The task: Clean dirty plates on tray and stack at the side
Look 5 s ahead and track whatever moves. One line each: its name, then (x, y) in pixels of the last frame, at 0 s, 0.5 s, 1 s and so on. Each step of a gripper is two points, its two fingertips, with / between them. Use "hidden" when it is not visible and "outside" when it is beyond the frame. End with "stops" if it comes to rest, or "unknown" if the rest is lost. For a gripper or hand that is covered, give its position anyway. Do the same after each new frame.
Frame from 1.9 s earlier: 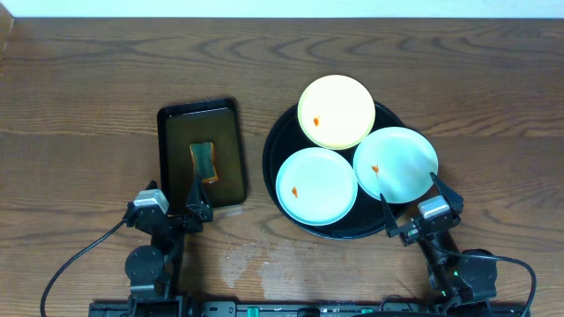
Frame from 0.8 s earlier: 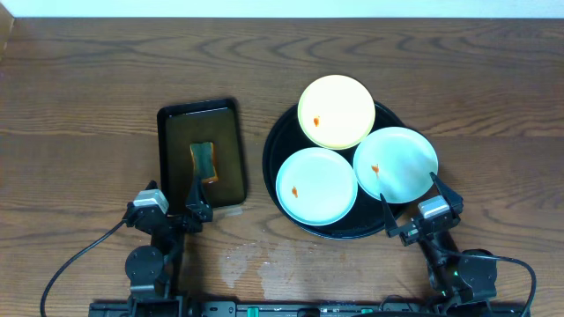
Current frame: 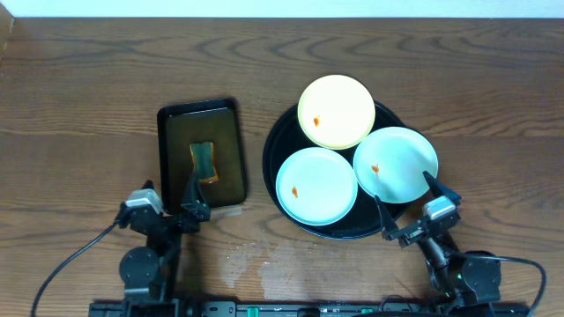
green and orange sponge: (204, 162) (204, 162) (204, 162) (204, 165) (202, 170) (201, 171) (200, 177) (199, 180) (198, 170) (196, 156) (235, 158)
robot's left gripper: (151, 182)/(192, 175) (139, 159)/(185, 146) (165, 164)/(204, 149) (193, 169)/(208, 164) (186, 177)/(209, 171) (187, 158)/(203, 154) (184, 169)/(205, 164) (180, 187)/(201, 181) (200, 186)/(201, 185) (190, 159)/(192, 158) (231, 150)/(233, 150)
robot's right gripper: (377, 196)/(421, 174) (380, 159)/(425, 140) (355, 131)/(385, 124) (353, 133)/(379, 127) (354, 137)/(380, 131) (354, 138)/(380, 133) (354, 138)/(380, 133) (354, 138)/(382, 133) (353, 139)/(381, 133) (356, 127)/(383, 120) (350, 162)/(368, 160)

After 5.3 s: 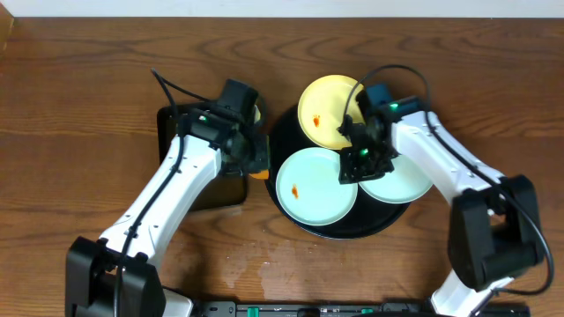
green and orange sponge: (258, 158) (280, 167) (284, 170) (308, 184) (305, 182) hidden hidden (216, 161) (213, 171) (213, 178) (211, 183)
light blue plate: (316, 186) (316, 186) (313, 182) (316, 180) (314, 177) (313, 174) (313, 176) stops
yellow plate: (336, 112) (336, 112) (337, 111) (340, 109) (348, 109) (353, 110) (348, 109) (343, 108) stops
robot's left gripper: (257, 164)/(259, 164) (279, 173)/(280, 173) (283, 175)/(284, 174) (307, 191)/(308, 191) (290, 180)/(291, 180) (267, 160)/(268, 160) (240, 146)/(242, 145) (206, 170)/(207, 170) (209, 176)/(211, 175) (208, 176)/(217, 174) (241, 157)/(258, 153)
robot's right gripper: (341, 180)/(353, 179) (341, 165)/(353, 162) (351, 178)/(351, 178) (353, 179)/(353, 179) (352, 180)/(352, 180) (352, 180)/(352, 180) (353, 179)/(353, 179) (346, 179)/(351, 178) (347, 181)/(347, 181) (352, 172)/(352, 172) (352, 166)/(352, 166)

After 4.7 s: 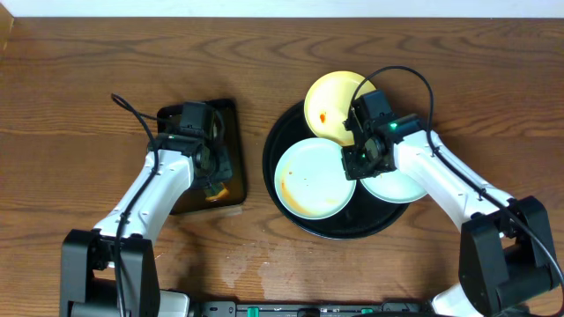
light blue plate: (315, 178) (315, 179) (316, 180) (319, 186) (319, 186) (315, 184) (310, 181) (308, 176) (308, 174) (308, 173) (316, 164)
robot's left gripper: (214, 173)/(228, 170) (258, 153)/(275, 152) (281, 147)/(298, 151) (299, 148)/(305, 151) (291, 159)/(304, 164) (283, 167)/(286, 168) (278, 163)/(279, 163) (276, 162)/(277, 163) (276, 160)/(277, 161) (277, 161)/(278, 161) (254, 155)/(275, 157)
robot's right gripper: (352, 169)/(352, 169) (355, 162)/(355, 162) (351, 162)/(351, 162) (348, 156)/(348, 156) (354, 181)/(362, 180) (356, 197)/(362, 198) (344, 186)/(344, 186) (344, 176)/(344, 176) (335, 171)/(338, 171) (332, 170)/(334, 169) (340, 161)/(342, 160)

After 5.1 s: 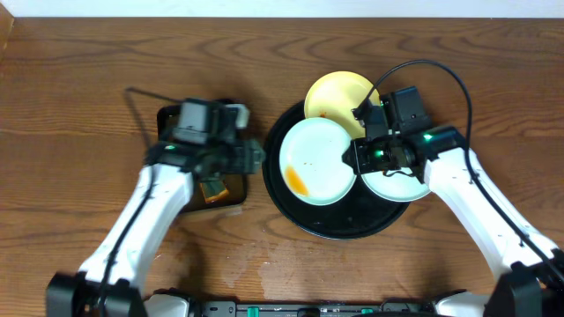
green and orange sponge: (211, 183) (211, 183) (214, 178) (232, 152) (323, 144) (337, 153) (334, 158) (332, 156) (340, 151) (336, 157) (332, 163)
light blue plate: (318, 161) (330, 159) (330, 154) (334, 155) (338, 166) (340, 169) (341, 167) (344, 159) (346, 151) (343, 151) (341, 151)
robot's left gripper: (238, 155)/(261, 156) (207, 184)/(225, 179) (215, 182)/(216, 181) (234, 155)/(235, 154) (323, 151)/(325, 151) (351, 160)/(352, 160) (335, 165)/(336, 165) (320, 168)/(322, 168) (367, 154)/(368, 154) (378, 163)/(379, 163) (334, 176)/(335, 176)
robot's right gripper: (346, 158)/(348, 158) (355, 156)/(358, 155) (356, 151)/(359, 150) (361, 154)/(364, 153) (361, 161)/(365, 161) (360, 162)/(363, 161) (358, 159)/(362, 158) (359, 153)/(363, 152) (372, 144)/(376, 143) (372, 144)/(376, 143) (363, 147)/(367, 146)

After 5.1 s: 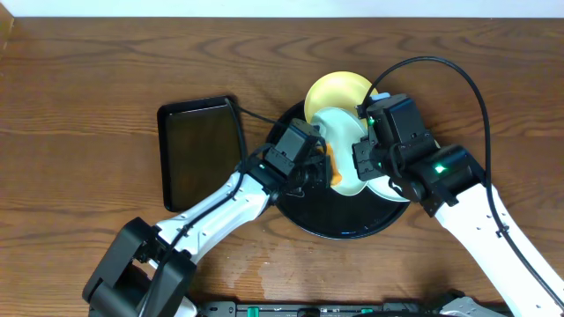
green and orange sponge: (331, 165) (294, 150) (240, 146) (212, 158) stops
light blue plate: (340, 151) (338, 151) (341, 153) (362, 149) (409, 135) (515, 148) (514, 152) (514, 157) stops
robot's left gripper: (327, 171)/(329, 171) (297, 152)/(299, 151) (222, 150)/(223, 149) (201, 163)/(217, 159) (183, 143)/(216, 137) (183, 147)/(215, 141) (182, 147)/(216, 141) (189, 148)/(223, 142) stops
robot's right gripper: (362, 147)/(366, 146) (364, 151)/(368, 150) (372, 154)/(375, 154) (379, 154)/(383, 153) (442, 146)/(445, 147) (540, 171)/(541, 174) (546, 174)/(550, 190) (486, 129)/(501, 141) (438, 149)/(457, 153) (424, 163)/(434, 165) (433, 163)/(433, 163)

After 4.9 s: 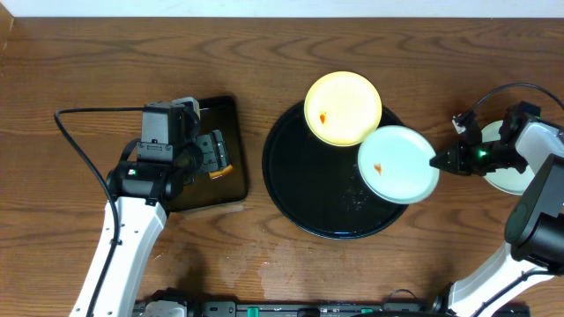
light blue plate: (398, 165) (405, 157) (383, 150) (360, 149) (348, 148) (349, 148) (347, 150) (345, 152) (341, 159) (345, 164) (337, 159)
robot's left gripper: (190, 148)/(223, 142) (221, 142)/(251, 140) (300, 139)/(318, 147) (320, 147)/(332, 156) (327, 153)/(330, 155) (328, 152)/(331, 154) (325, 151)/(328, 153) (325, 149)/(328, 151) (329, 142)/(331, 144) (330, 146)/(332, 148) (324, 142)/(325, 144)
robot's right gripper: (432, 163)/(432, 163) (441, 157)/(441, 157) (427, 133)/(427, 133) (397, 132)/(397, 132) (387, 134)/(387, 133) (380, 138)/(395, 132) (372, 140)/(374, 138) (377, 147)/(378, 146) (374, 154)/(374, 154) (365, 159)/(369, 151) (362, 158)/(363, 151)

